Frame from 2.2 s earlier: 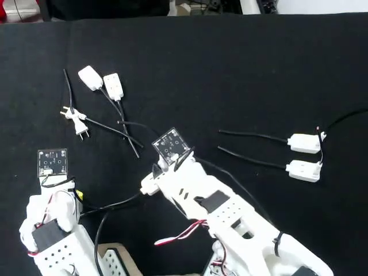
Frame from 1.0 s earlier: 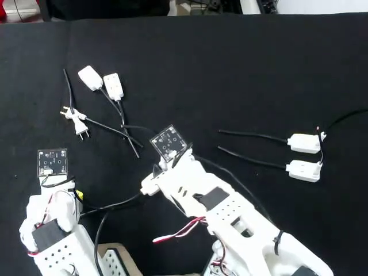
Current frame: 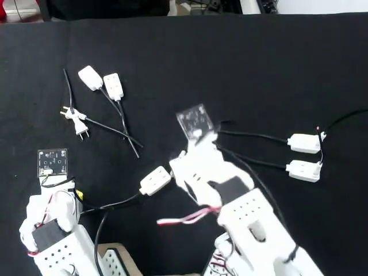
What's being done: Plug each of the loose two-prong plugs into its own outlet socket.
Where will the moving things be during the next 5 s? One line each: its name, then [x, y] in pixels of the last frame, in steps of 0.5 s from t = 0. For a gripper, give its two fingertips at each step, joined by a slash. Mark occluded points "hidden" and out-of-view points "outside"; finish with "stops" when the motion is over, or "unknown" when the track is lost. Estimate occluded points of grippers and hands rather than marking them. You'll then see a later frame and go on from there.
white two-prong plug: [177, 165] [177, 165] [177, 166] [177, 165] [179, 168] [184, 176] hidden hidden hidden hidden hidden
right gripper: [173, 158]/[197, 144] [174, 153]/[196, 141] [175, 147]/[195, 138] [177, 149]/[193, 141] [178, 153]/[190, 147] [180, 155]/[189, 151] [181, 155]/[194, 150] [173, 164]/[191, 157] [177, 167]/[197, 161] [179, 174]/[198, 166] [183, 173]/[198, 166]

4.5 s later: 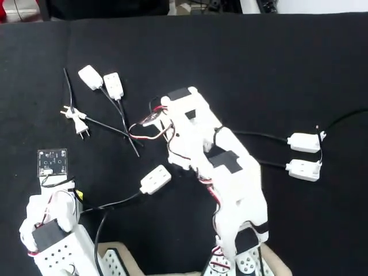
white two-prong plug: hidden hidden [192, 169] [181, 170] [171, 171] [160, 172] stops
right gripper: [179, 174]/[198, 166] [183, 173]/[198, 166] [187, 172]/[198, 167] [175, 171]/[187, 166] [163, 169]/[176, 166] [151, 167]/[166, 166] stops

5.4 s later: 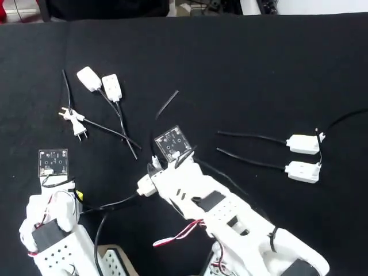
white two-prong plug: [158, 166] [160, 172] [160, 172] [161, 171] [161, 171] [157, 176] [150, 175] [186, 161] [233, 142] [280, 121] [309, 109]
white outlet socket: [152, 182] [153, 183] [153, 183] [153, 183] [152, 183] [149, 186] [146, 186] [179, 169] [224, 147] [270, 125] [297, 112]
right gripper: [148, 164]/[164, 160] [153, 177]/[168, 171] [152, 173]/[168, 168] [154, 171]/[169, 167] [157, 172]/[170, 167] [153, 178]/[166, 172] [147, 177]/[159, 171] [185, 165]/[195, 158] [231, 145]/[242, 141] [276, 123]/[288, 122] [290, 115]/[305, 115]

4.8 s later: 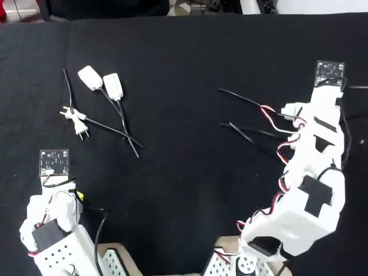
left gripper: [80, 193]/[63, 191] [76, 181]/[57, 182] [71, 169]/[51, 172] [67, 157]/[45, 163] [79, 98]/[54, 105] [119, 72]/[95, 80] [128, 76]/[105, 84] [125, 76]/[105, 83] [122, 76]/[105, 81] [119, 64]/[97, 72] [122, 70]/[102, 78]
right gripper: [302, 110]/[316, 112] [272, 121]/[287, 120] [242, 131]/[258, 128] [212, 141]/[229, 136] [210, 149]/[228, 143] [210, 149]/[228, 144] [209, 151]/[227, 145] [207, 152]/[226, 146] [206, 153]/[224, 146] stops

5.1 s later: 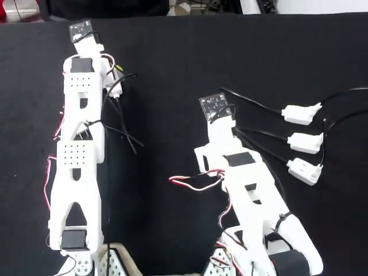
white outlet socket: [113, 85] [113, 85] [113, 79] [114, 72] [110, 80] [108, 129] [120, 172] [138, 178] stops
left gripper: [123, 71]/[102, 79] [125, 76]/[106, 83] [126, 69]/[106, 74] [127, 62]/[107, 66] [125, 70]/[105, 71] [122, 125]/[104, 119] [129, 180]/[115, 166] [144, 190]/[130, 172] [141, 176]/[118, 162] [100, 163]/[74, 165] [57, 179]/[36, 191]
right gripper: [205, 154]/[223, 148] [205, 154]/[223, 148] [205, 154]/[223, 148] [205, 154]/[223, 148] [205, 154]/[223, 148] [205, 154]/[223, 148] [205, 154]/[223, 148] [206, 153]/[225, 147] [209, 152]/[227, 147] [187, 145]/[205, 137] [140, 134]/[156, 123]

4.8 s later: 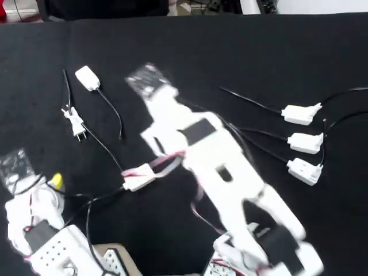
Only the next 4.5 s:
white two-prong plug: [72, 114] hidden hidden [67, 118] [61, 123] [65, 121] stops
left gripper: [59, 174]/[36, 187] [55, 187]/[37, 196] [51, 200]/[39, 205] [49, 203]/[38, 208] [49, 203]/[38, 208] [49, 203]/[38, 208] [49, 203]/[38, 208] [49, 203]/[38, 208] [87, 192]/[72, 191] [132, 180]/[113, 171]
right gripper: [154, 134]/[171, 123] [118, 133]/[133, 122] [81, 133]/[94, 121] [71, 133]/[83, 123] [74, 130]/[83, 122] [84, 117]/[93, 108] [139, 80]/[150, 75] [195, 142]/[206, 138] [208, 171]/[219, 166] [213, 188]/[223, 182]

